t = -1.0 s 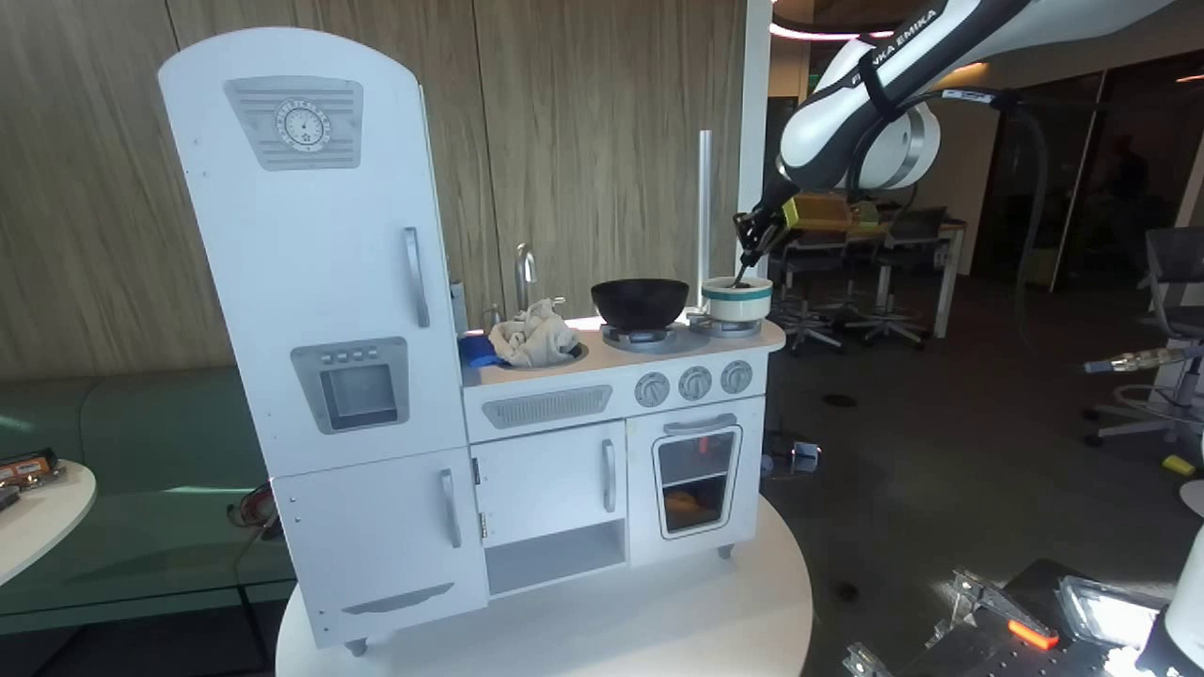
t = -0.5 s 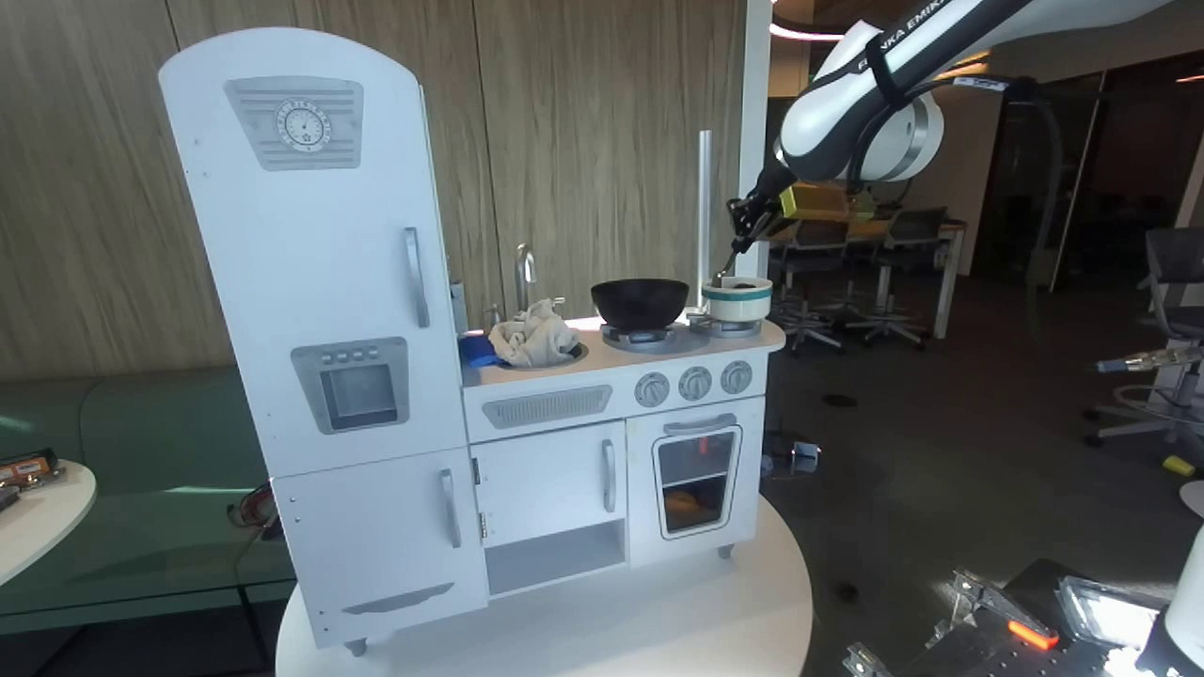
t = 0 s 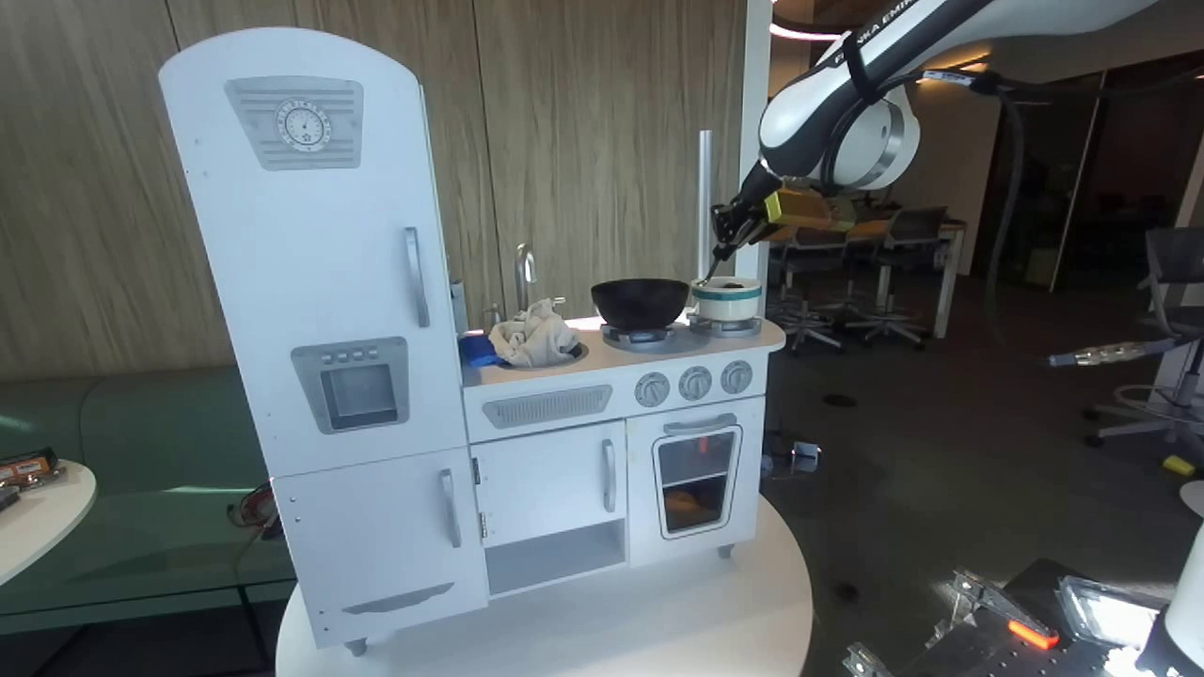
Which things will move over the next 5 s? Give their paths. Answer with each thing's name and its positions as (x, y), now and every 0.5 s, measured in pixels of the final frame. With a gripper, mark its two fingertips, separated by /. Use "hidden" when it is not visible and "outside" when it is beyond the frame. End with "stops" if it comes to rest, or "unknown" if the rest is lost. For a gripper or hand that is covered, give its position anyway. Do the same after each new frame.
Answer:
metal spoon: (711, 273) (724, 271) (732, 258) (737, 243) (690, 218) (629, 218) (580, 244) (563, 280) (549, 313) (559, 329) hidden
gripper: (720, 257)/(716, 256) (734, 261)/(729, 260) (757, 250)/(752, 250) (752, 229)/(749, 229) (709, 200)/(706, 201) (642, 192)/(639, 193) (592, 213)/(590, 214) (570, 247)/(569, 248) (562, 280)/(560, 281) (571, 299)/(570, 300) (563, 317)/(562, 318)

